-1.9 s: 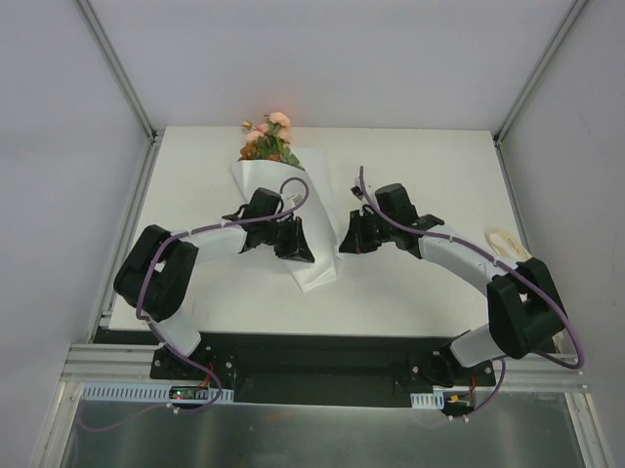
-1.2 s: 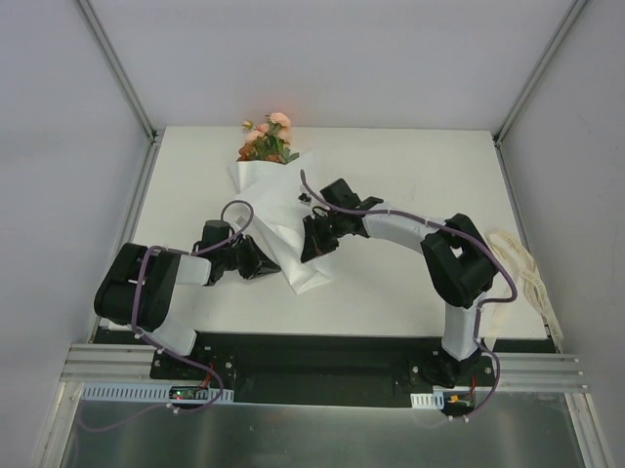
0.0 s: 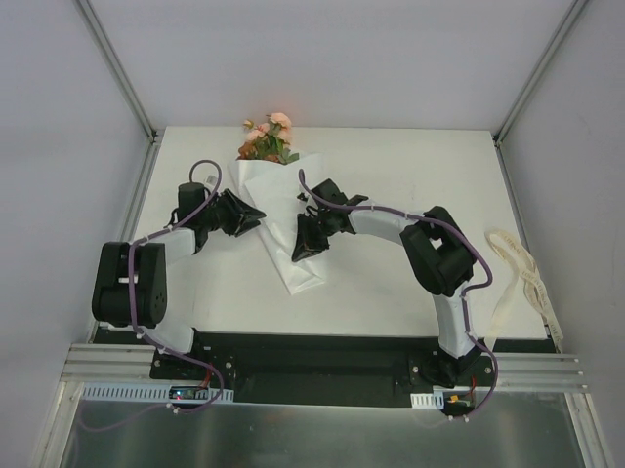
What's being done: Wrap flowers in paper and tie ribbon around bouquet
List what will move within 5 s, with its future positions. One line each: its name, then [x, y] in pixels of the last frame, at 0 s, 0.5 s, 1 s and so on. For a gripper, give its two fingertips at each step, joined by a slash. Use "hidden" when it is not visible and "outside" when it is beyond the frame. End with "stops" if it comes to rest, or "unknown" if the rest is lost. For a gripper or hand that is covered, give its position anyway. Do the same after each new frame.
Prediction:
white wrapping paper: [285, 214] [281, 214] [281, 214] [280, 215] [278, 218] [277, 220] [278, 223] [279, 226] stops
robot's left gripper: [260, 220]/[264, 213] [261, 225]/[262, 223] [277, 258]/[277, 257] [276, 257]/[277, 256] [270, 257]/[272, 255] [260, 216]/[262, 214] [265, 229]/[266, 228] [262, 239]/[263, 239] [261, 240]/[263, 239] [268, 250]/[269, 249] [268, 254]/[268, 253]
robot's right gripper: [293, 260]/[293, 260] [288, 255]/[288, 255] [288, 256]/[288, 256] [279, 254]/[279, 254] [274, 256]/[274, 256] [274, 269]/[274, 269] [275, 270]/[276, 270] [276, 256]/[285, 258] [274, 275]/[276, 275] [276, 274]/[277, 274] [302, 270]/[305, 270]

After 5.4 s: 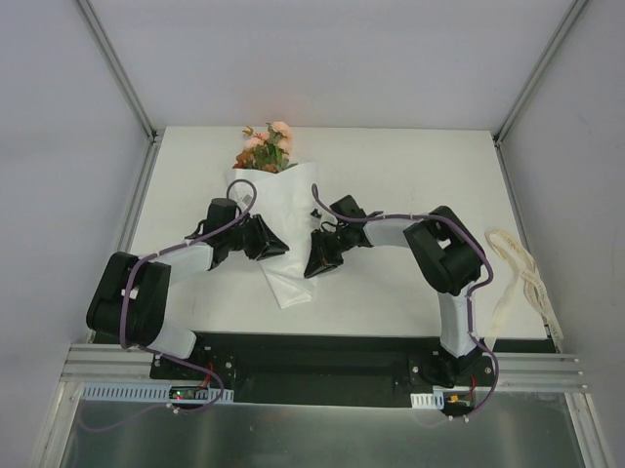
robot's left gripper: [284, 250]/[288, 247] [287, 271]/[288, 271] [287, 273]/[287, 272] [287, 273]/[287, 272] [286, 274]/[287, 273] [286, 274]/[287, 273] [287, 273]/[288, 273] [292, 270]/[295, 268] [289, 284]/[290, 283] stops
robot's right gripper: [305, 276]/[307, 276] [309, 268]/[310, 268] [312, 231]/[312, 231] [311, 200]/[311, 200] [317, 175]/[317, 175] [339, 175]/[344, 183] [314, 264]/[315, 265] [308, 278]/[308, 278] [303, 293]/[303, 293] [312, 287]/[312, 287] [312, 253]/[312, 253]

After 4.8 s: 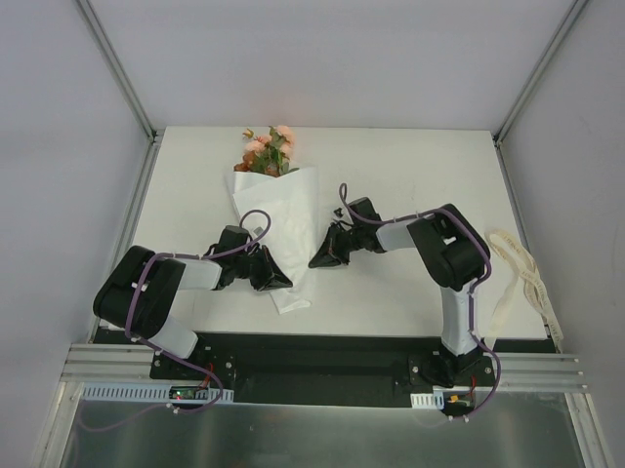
pink flower bunch: [272, 187] [272, 187] [272, 187] [272, 187] [272, 187] [272, 187] [282, 178] [293, 169] [303, 160] stops
white wrapping paper: [279, 230] [279, 230] [279, 230] [279, 230] [279, 230] [279, 230] [296, 215] [314, 199] [332, 182] stops
robot's left gripper: [289, 284]/[290, 284] [289, 285]/[290, 284] [289, 285]/[289, 284] [287, 283]/[291, 281] [254, 237]/[273, 225] [236, 257]/[258, 241] [274, 245]/[278, 240] [332, 208]/[335, 203] [337, 217]/[349, 200] [324, 238]/[339, 240] [306, 270]/[319, 280]
robot's right gripper: [310, 265]/[310, 265] [315, 230]/[315, 230] [317, 193]/[317, 193] [322, 168]/[322, 168] [354, 165]/[366, 172] [358, 261]/[374, 263] [370, 260]/[389, 262] [403, 250]/[425, 260] [462, 258]/[483, 283] [494, 269]/[514, 295] [500, 274]/[521, 296]

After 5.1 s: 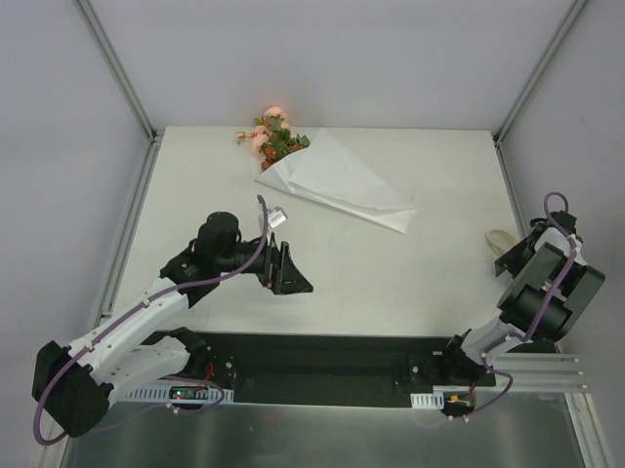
cream ribbon: [522, 283] [455, 264] [392, 248] [346, 243] [344, 243] [341, 244] [339, 245] [333, 251] [328, 254] [326, 250] [326, 239]
robot's left gripper: [301, 275]/[313, 286] [273, 265]/[292, 272] [230, 251]/[259, 245] [247, 246]/[278, 239] [257, 235]/[279, 212] [254, 234]/[266, 214] [235, 219]/[236, 218] [169, 235]/[170, 235] [168, 242]/[168, 241] [169, 226]/[170, 226] [163, 236]/[183, 210]
robot's right gripper: [500, 276]/[516, 293] [438, 245]/[438, 245] [256, 230]/[270, 234] [368, 230]/[396, 238] [448, 232]/[472, 253] [447, 238]/[471, 258] [444, 244]/[468, 265] [435, 250]/[455, 276] [446, 251]/[459, 275] [479, 250]/[479, 250] [465, 221]/[486, 243]

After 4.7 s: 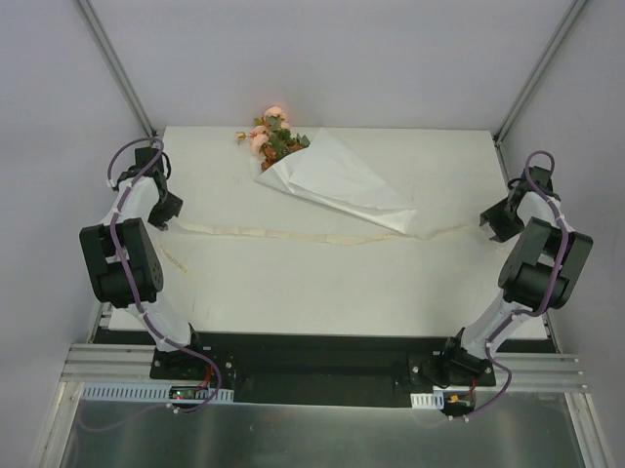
pink flower bunch: [304, 159] [304, 159] [304, 159] [304, 159] [304, 159] [303, 158] [308, 166] [324, 184] [333, 189] [325, 187] [325, 187]
white wrapping paper: [333, 181] [333, 181] [333, 181] [333, 181] [333, 180] [332, 180] [329, 195] [327, 226] [327, 232] [322, 231] [320, 232]
robot's left gripper: [164, 229]/[174, 217] [213, 211]/[232, 184] [309, 211]/[324, 187] [319, 197]/[326, 176] [325, 184]/[326, 181] [322, 180]/[322, 179] [315, 192]/[315, 191] [316, 210]/[317, 209] [314, 216]/[314, 215] [305, 223]/[312, 212] [236, 214]/[256, 199]
robot's right gripper: [482, 226]/[491, 238] [436, 205]/[463, 222] [412, 215]/[439, 230] [410, 220]/[437, 234] [410, 223]/[436, 237] [409, 235]/[433, 251] [416, 236]/[435, 255] [420, 228]/[439, 247] [422, 230]/[441, 249] [422, 229]/[443, 249] [449, 213]/[474, 235]

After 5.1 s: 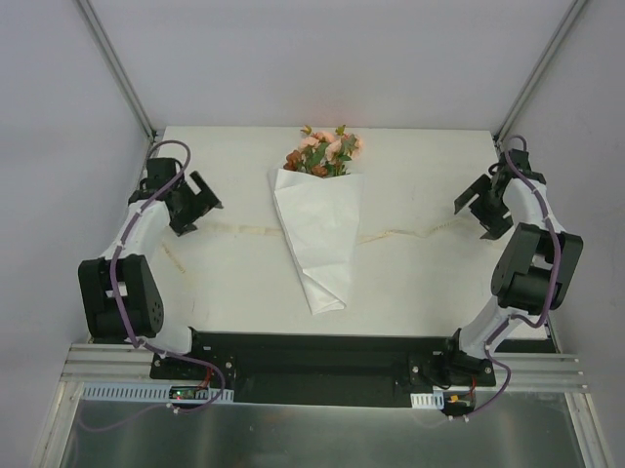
cream ribbon: [326, 239] [326, 239] [326, 239] [326, 239] [328, 238] [331, 237] [320, 234] [303, 237] [292, 239] [300, 232] [311, 235]
robot's left gripper: [198, 226]/[223, 206] [184, 234]/[197, 212] [175, 231]/[185, 213] [178, 222]/[178, 221] [208, 217]/[209, 216] [214, 212]/[215, 211] [235, 228]/[236, 227] [239, 263]/[240, 263] [253, 261]/[253, 261] [343, 200]/[344, 200] [259, 217]/[284, 212]
robot's right gripper: [458, 214]/[481, 236] [458, 218]/[482, 241] [466, 215]/[489, 239] [476, 215]/[497, 239] [475, 224]/[483, 251] [481, 241]/[481, 242] [384, 181]/[384, 181] [263, 213]/[263, 213] [242, 220]/[263, 216] [375, 209]/[400, 213] [361, 225]/[386, 225]

